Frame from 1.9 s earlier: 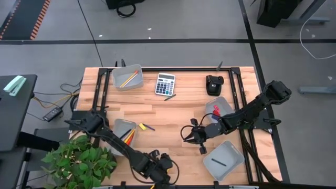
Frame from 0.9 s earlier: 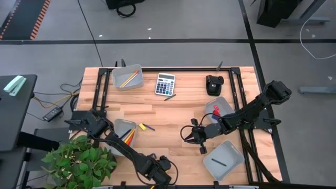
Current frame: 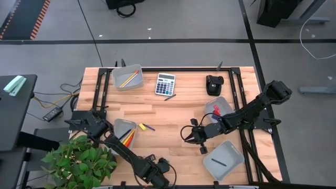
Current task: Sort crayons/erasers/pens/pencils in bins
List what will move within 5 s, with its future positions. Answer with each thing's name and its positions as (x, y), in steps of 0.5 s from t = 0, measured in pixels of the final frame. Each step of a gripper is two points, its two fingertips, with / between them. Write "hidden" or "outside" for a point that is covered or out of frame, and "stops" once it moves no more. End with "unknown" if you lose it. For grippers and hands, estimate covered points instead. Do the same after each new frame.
robot's left gripper: (159, 172)/(160, 173) (162, 169)/(162, 169) (162, 166)/(162, 167) (149, 172)/(150, 173) (146, 170)/(148, 174) (144, 172)/(146, 176) (147, 172)/(149, 177) (147, 172)/(149, 177) (147, 173)/(149, 176) stops

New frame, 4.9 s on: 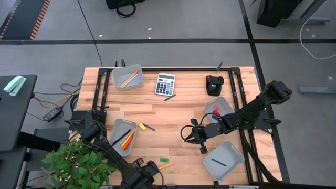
yellow pencil: (163, 167) (160, 163) (160, 163) (160, 163) (160, 163) (160, 163) (160, 163) (160, 163) (161, 158) (166, 138) (172, 121)
green eraser: (164, 160) (163, 157) (163, 157) (163, 157) (163, 157) (163, 157) (163, 157) (163, 157) (163, 157) hidden (161, 152)
robot's left gripper: (149, 174)/(151, 178) (148, 173)/(149, 177) (146, 173)/(148, 176) (146, 174)/(148, 176) (148, 174)/(148, 175) (144, 170)/(147, 174) (144, 170)/(146, 174) (144, 172)/(145, 174) (145, 166)/(146, 167) (151, 145)/(152, 146) (156, 117)/(156, 118)

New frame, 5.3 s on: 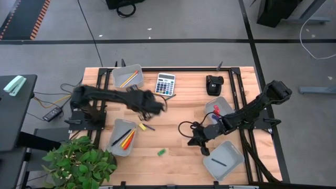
robot's left gripper: (139, 101)/(139, 102) (124, 85)/(124, 86) (119, 79)/(119, 79) (119, 79)/(120, 81) (121, 80)/(124, 84) (152, 81)/(154, 84) (160, 86)/(161, 88) (153, 80)/(154, 82) (148, 83)/(149, 85) (144, 84)/(145, 85) (144, 84)/(145, 86)
robot's right gripper: (188, 145)/(188, 144) (185, 141)/(185, 140) (182, 133)/(182, 132) (180, 125)/(180, 124) (182, 128)/(182, 127) (182, 120)/(182, 119) (179, 113)/(181, 109) (172, 104)/(172, 100) (167, 105)/(166, 101) (167, 100)/(166, 96) (166, 103)/(165, 99)

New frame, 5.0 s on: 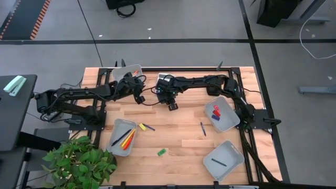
robot's left gripper: (144, 84)/(145, 86) (144, 84)/(145, 86) (144, 84)/(145, 86) (145, 86)/(146, 88) (146, 87)/(147, 89) (147, 91)/(148, 92) (148, 93)/(149, 95) (148, 93)/(149, 95) (149, 96)/(150, 97) (152, 103)/(153, 104) (153, 118)/(153, 120)
robot's right gripper: (166, 103)/(165, 99) (168, 101)/(167, 98) (168, 102)/(167, 100) (169, 107)/(168, 106) (171, 115)/(171, 114) (181, 121)/(181, 120) (199, 122)/(199, 120) (212, 138)/(212, 137) (220, 158)/(220, 157) (222, 160)/(223, 158) (207, 149)/(209, 145)

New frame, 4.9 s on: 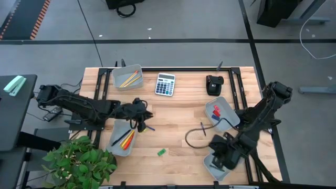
dark green crayon: (217, 168) (218, 165) (219, 159) (220, 154) stops
robot's left gripper: (153, 114)/(153, 116) (154, 117)/(154, 120) (153, 120)/(154, 123) (153, 119)/(154, 122) (153, 119)/(154, 122) (153, 121)/(154, 124) (153, 116)/(154, 119) (153, 107)/(154, 110) stops
robot's right gripper: (213, 154)/(215, 150) (202, 129)/(204, 127) (203, 124)/(205, 122) (202, 125)/(204, 123) (203, 127)/(204, 124) (203, 127)/(204, 125) (204, 126)/(204, 123) (202, 129)/(202, 126) (199, 127)/(199, 124) (204, 125)/(204, 122) (206, 126)/(206, 123)

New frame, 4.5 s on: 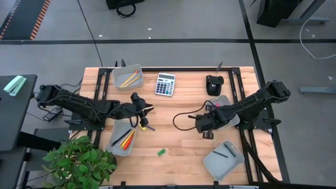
robot's right gripper: (204, 125)/(204, 122) (206, 126)/(206, 123) (205, 127)/(205, 124) (201, 127)/(202, 124) (204, 127)/(205, 124) (204, 128)/(205, 126) (204, 130)/(204, 129) (201, 137)/(201, 135) (219, 156)/(219, 155) (225, 156)/(226, 154) (221, 155)/(221, 151)

